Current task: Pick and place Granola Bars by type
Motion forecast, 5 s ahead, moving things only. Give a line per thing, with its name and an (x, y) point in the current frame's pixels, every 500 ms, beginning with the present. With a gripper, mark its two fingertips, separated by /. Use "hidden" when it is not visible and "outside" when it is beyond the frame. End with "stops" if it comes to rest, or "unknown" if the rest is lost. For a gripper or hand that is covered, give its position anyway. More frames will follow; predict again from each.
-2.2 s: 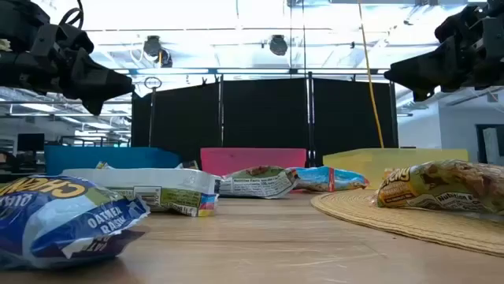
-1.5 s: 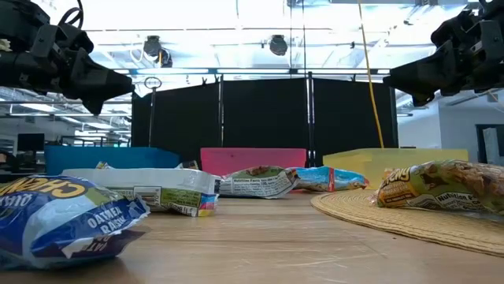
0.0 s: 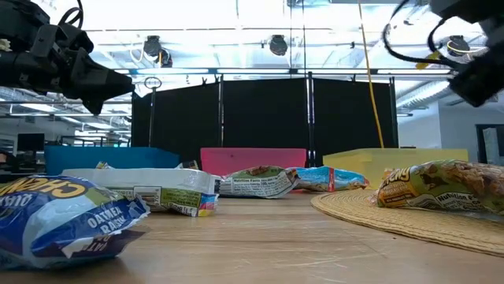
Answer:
round woven placemat: (441, 216) (441, 216) (439, 218) (422, 221) (414, 222) stops
green and orange Chewy granola bar: (457, 188) (457, 188) (448, 192) (432, 194) (425, 195) stops
light blue and red granola bar: (298, 179) (298, 179) (298, 179) (283, 179) (275, 179) stops
robot's right gripper: outside outside outside outside (452, 91)/(452, 91) (377, 59)/(377, 59) (385, 107)/(385, 107) (370, 104)/(378, 107) (415, 73)/(421, 86) (467, 72)/(471, 89) (497, 131)/outside

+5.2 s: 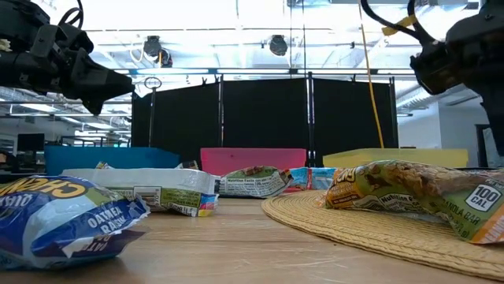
white and orange granola bar: hidden hidden hidden (431, 71) (401, 98) (387, 136) (381, 155) hidden hidden hidden hidden
robot's right gripper: (497, 141)/outside (487, 158)/(497, 165) (486, 168)/(487, 169) (392, 52)/(392, 53) (369, 74)/(369, 74) (359, 114)/(360, 115) (360, 120)/(364, 120) (333, 51)/(333, 67) (389, 2)/(386, 33) (449, 113)/(448, 130) (443, 141)/(445, 153)

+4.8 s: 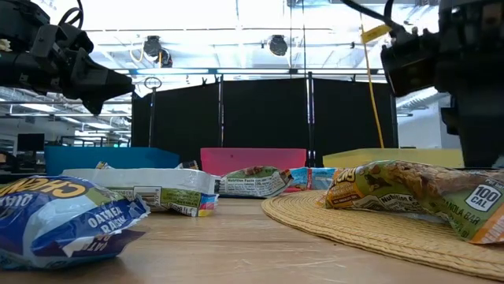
blue and white granola bar: hidden hidden hidden (384, 53) (379, 105) (381, 159) hidden hidden hidden hidden hidden
robot's right gripper: (456, 146)/(456, 157) (448, 163)/(449, 174) (430, 165)/(430, 167) (357, 27)/(357, 28) (366, 85)/(366, 86) (370, 137)/(371, 137) (342, 95)/(346, 109) outside/(360, 6) outside (397, 44)/(395, 76) (408, 120)/(406, 144)

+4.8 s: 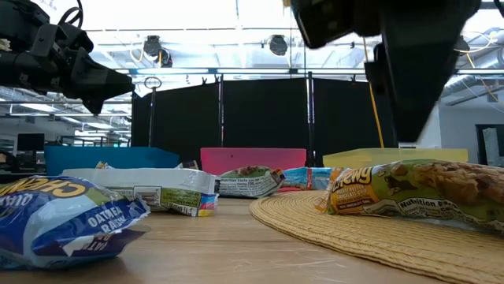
round woven placemat: (408, 226) (408, 226) (398, 230) stops
green and orange Chewy granola bar: (429, 193) (429, 193) (421, 189) (412, 156) (403, 123) (408, 132) (421, 169) hidden hidden hidden hidden
robot's right gripper: (412, 107)/(409, 131) (405, 155)/(406, 173) (393, 172)/(393, 174) outside (374, 60)/(375, 61) (389, 136)/(389, 136) (400, 151)/(404, 152) (371, 114)/(374, 118) (372, 86)/(371, 89) (397, 54)/(389, 59) (399, 34)/(393, 39)

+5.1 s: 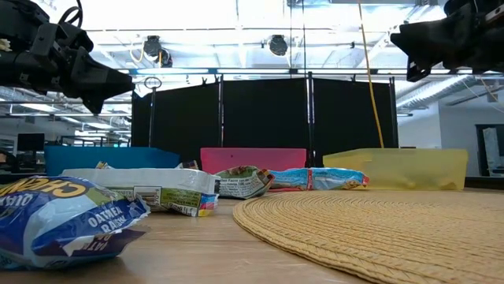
green and white granola bar: (237, 182) (237, 182) (237, 182) (235, 177) (230, 165) (225, 152) (247, 150) (268, 148) (285, 146) hidden hidden
robot's left gripper: (135, 85)/(132, 79) (137, 65)/(133, 56) (207, 98)/(200, 89) (222, 140)/(200, 138) (232, 192)/(218, 195) (239, 158)/(238, 158) (253, 99)/(253, 100) (255, 113)/(255, 113) (257, 124)/(259, 119) (273, 130)/(269, 130) (272, 173)/(268, 179)

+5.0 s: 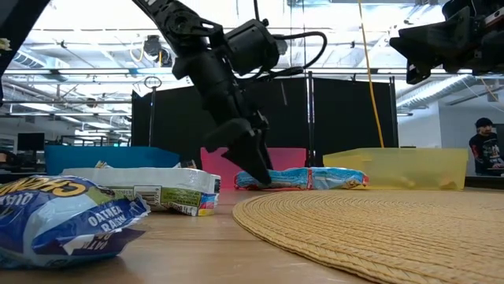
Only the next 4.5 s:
light blue and red granola bar: (274, 179) (272, 174) (279, 140) (255, 102) hidden hidden hidden hidden hidden hidden
light blue and red granola bar: (325, 178) (325, 178) (325, 178) (325, 178) (325, 178) (325, 178) (325, 178) (329, 178) (334, 177) (338, 176)
robot's left gripper: (272, 173)/(268, 179) (267, 181)/(265, 182) (274, 130)/(274, 130) (250, 80)/(250, 80) (242, 128)/(242, 128) (267, 119)/(267, 118) (289, 145)/(287, 156) (307, 153)/(305, 163) (300, 177)/(299, 188) (304, 189)/(304, 191)

